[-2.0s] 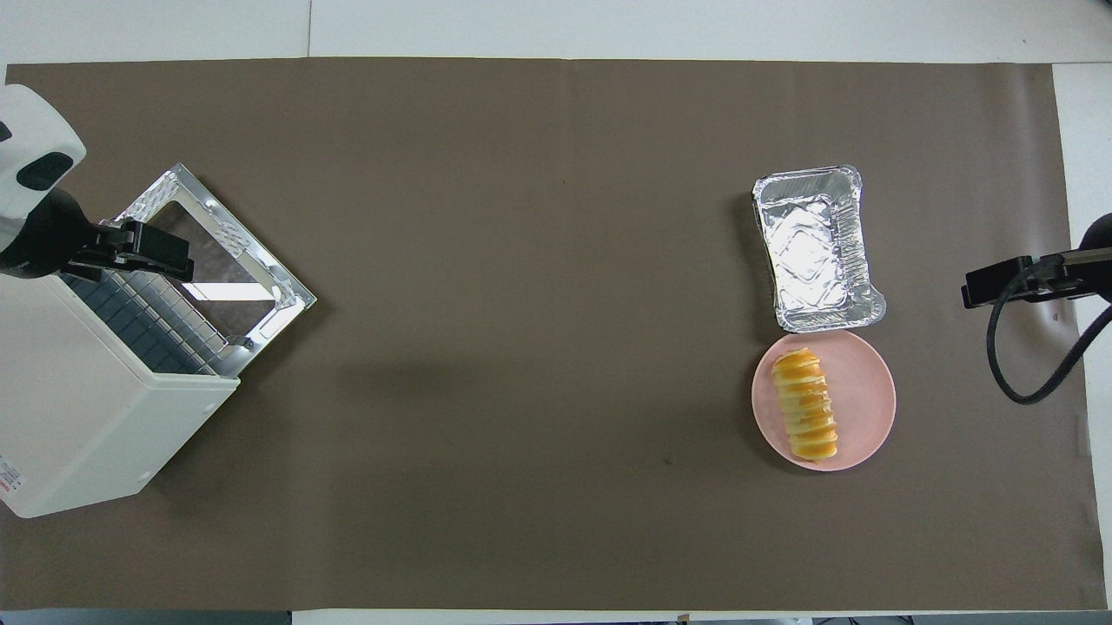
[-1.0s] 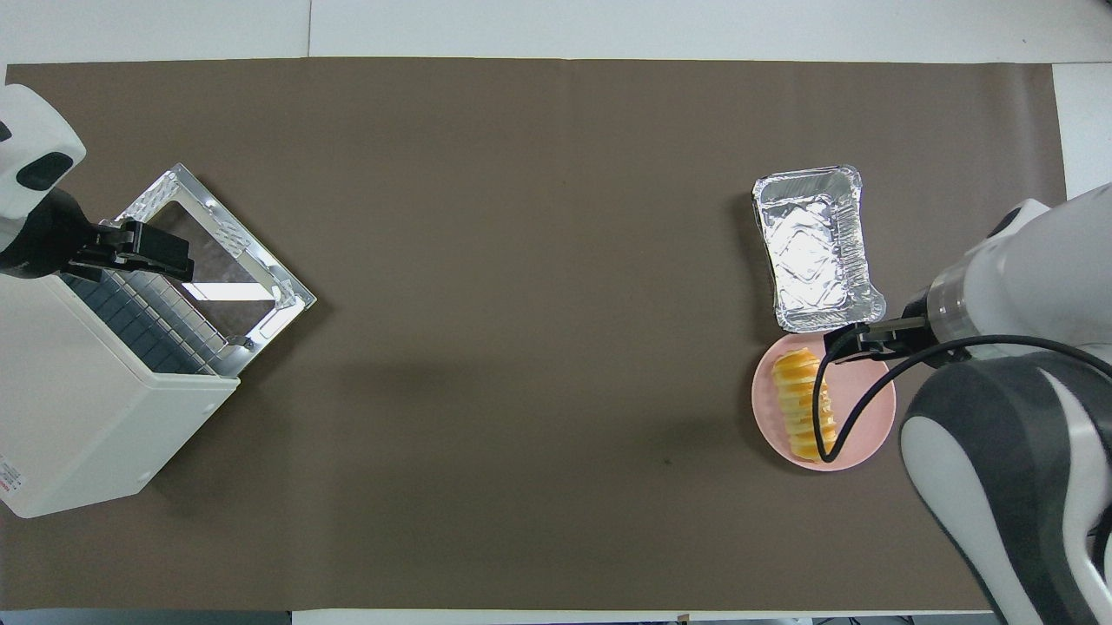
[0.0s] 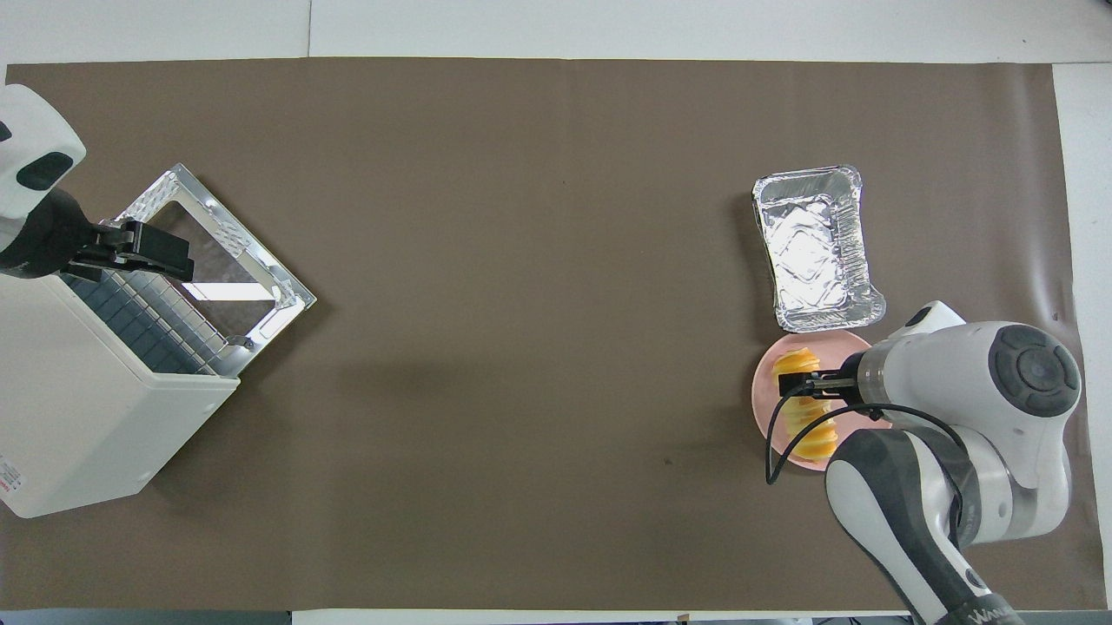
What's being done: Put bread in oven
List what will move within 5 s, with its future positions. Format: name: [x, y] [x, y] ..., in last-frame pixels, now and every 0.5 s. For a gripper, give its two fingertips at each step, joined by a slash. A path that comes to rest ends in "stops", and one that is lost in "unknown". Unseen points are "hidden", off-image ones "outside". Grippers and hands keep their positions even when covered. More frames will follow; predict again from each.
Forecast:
yellow ridged bread roll: [804, 404] [804, 404] [804, 404] [804, 404] [813, 403] [845, 329] [833, 247] [824, 262] stops
robot's right gripper: [853, 384]/[788, 384] [853, 389]/[791, 389] [843, 395]/[781, 397] [820, 400]/[785, 401] [814, 407]/[804, 407] [852, 339]/[844, 340] [831, 243]/[824, 243] [827, 261]/[821, 262] [822, 255]/[815, 255] [836, 253]/[800, 255] [883, 241]/[823, 245]

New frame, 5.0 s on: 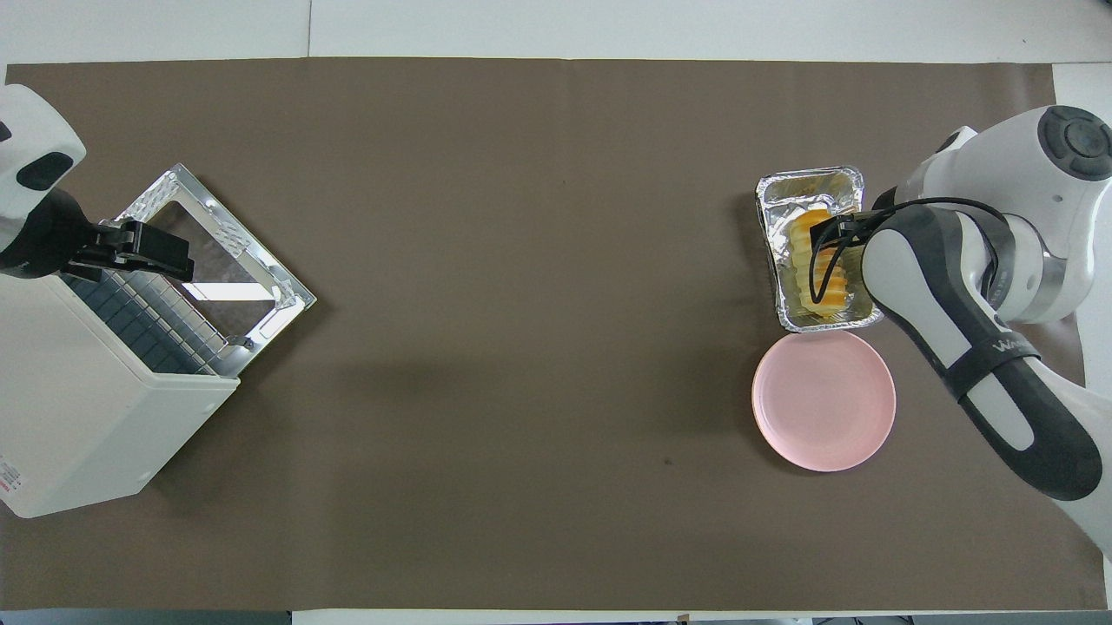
yellow ridged bread roll: [817, 262] [818, 263] [821, 263] [823, 260] [803, 237] [708, 216] [575, 254] [539, 257] stops
aluminium foil tray: [818, 248] [819, 249] [822, 250] [824, 247] [799, 223] [699, 201] [563, 241] [528, 245] stops
robot's right gripper: [879, 240]/[818, 244] [906, 261]/[850, 264] [893, 267]/[857, 269] [871, 267]/[870, 267] [859, 248]/[858, 248] [757, 216]/[756, 216] [610, 265]/[609, 266] [580, 269]/[579, 269] [583, 266]/[582, 265] [591, 271]/[571, 269] [685, 237]/[615, 230]

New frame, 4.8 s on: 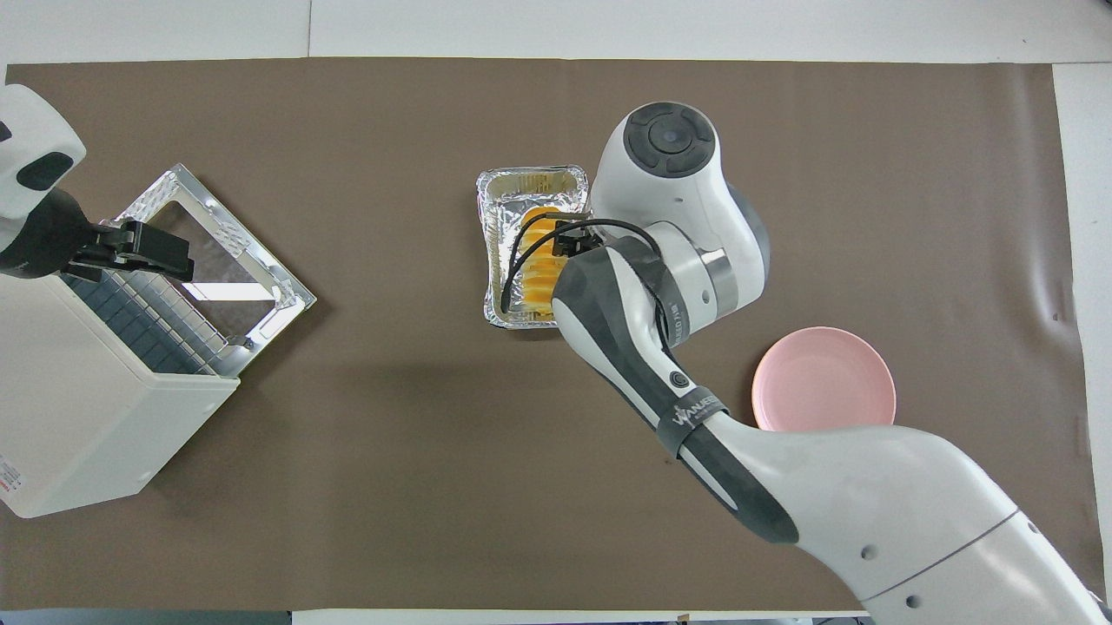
robot's left gripper: [182, 268]/[95, 270] [183, 268]/[96, 270] [197, 270]/[110, 273] [219, 267]/[131, 271] [365, 200]/[283, 212] [515, 188]/[443, 205] [589, 205]/[526, 226] [609, 240]/[559, 254] [604, 248]/[565, 259] [599, 254]/[568, 263] [594, 258]/[569, 266]
robot's right gripper: [636, 261]/[580, 256] [815, 231]/[733, 228] [1023, 254]/[931, 251] [1013, 276]/[922, 275] [1019, 276]/[926, 275] [1027, 274]/[934, 274] stops

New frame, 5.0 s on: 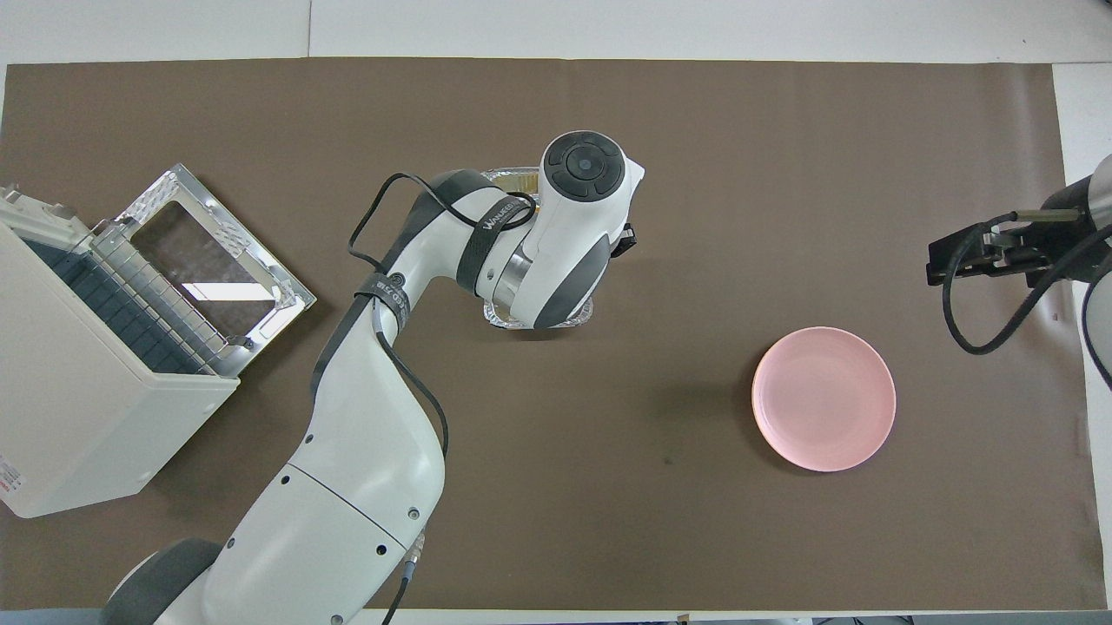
yellow ridged bread roll: hidden hidden hidden hidden [320, 242] [234, 243] [188, 262] [165, 275] [146, 287] [132, 299] [127, 307]
aluminium foil tray: [533, 246] [532, 248] [523, 255] [410, 246] [299, 241] [209, 249] [162, 266] [140, 278] [124, 283] [113, 289] [108, 292]
robot's left gripper: [594, 258]/[569, 265] [588, 260]/[568, 265] [571, 261]/[570, 261] [493, 228]/[492, 229] [344, 209]/[343, 210] [266, 213]/[265, 214] [224, 234]/[223, 235] [203, 249]/[201, 250] [175, 259]/[174, 259] [161, 272]/[160, 273] [162, 277]/[159, 279]
robot's right gripper: [1029, 275]/[936, 273] [1029, 275]/[936, 274] [1029, 275]/[935, 274] [1029, 275]/[935, 274] [1029, 275]/[935, 274] [1030, 275]/[937, 273] [1061, 276]/[965, 272] stops

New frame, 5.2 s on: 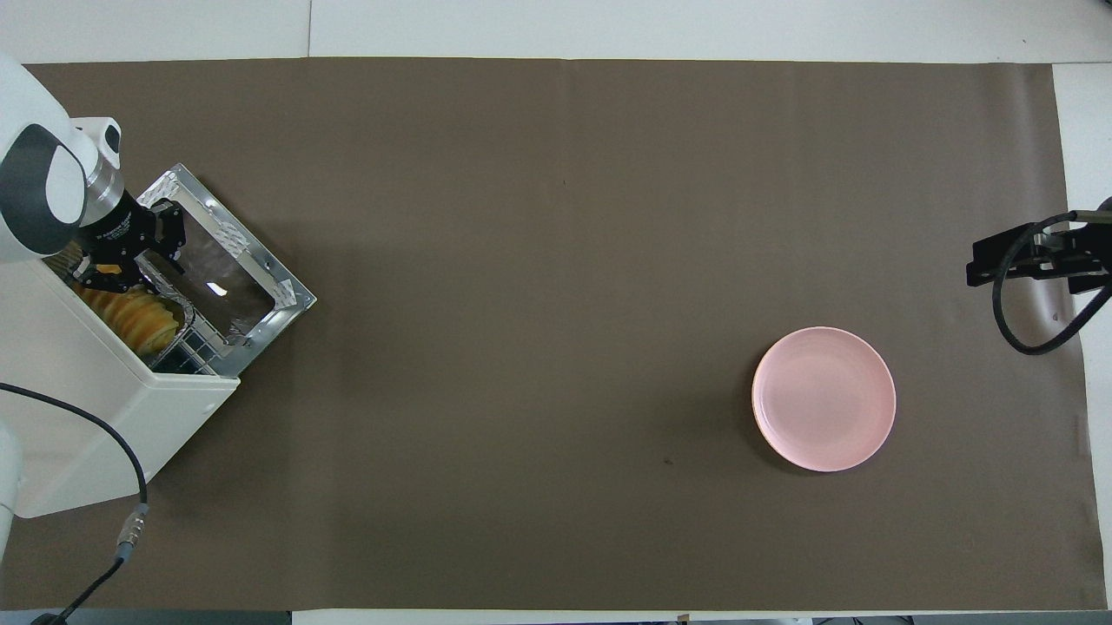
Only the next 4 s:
robot's left gripper: [171, 270]/[152, 285] [190, 242]/[130, 284] [194, 219]/[125, 254] [163, 217]/[79, 244] [102, 275]/[7, 292] [71, 312]/outside [87, 309]/outside [108, 313]/[15, 316] [126, 308]/[33, 307]
robot's right gripper: [1070, 280]/[974, 274] [1075, 281]/[979, 274] [1075, 281]/[978, 274] [1078, 271]/[982, 263] [1080, 254]/[983, 247] stops

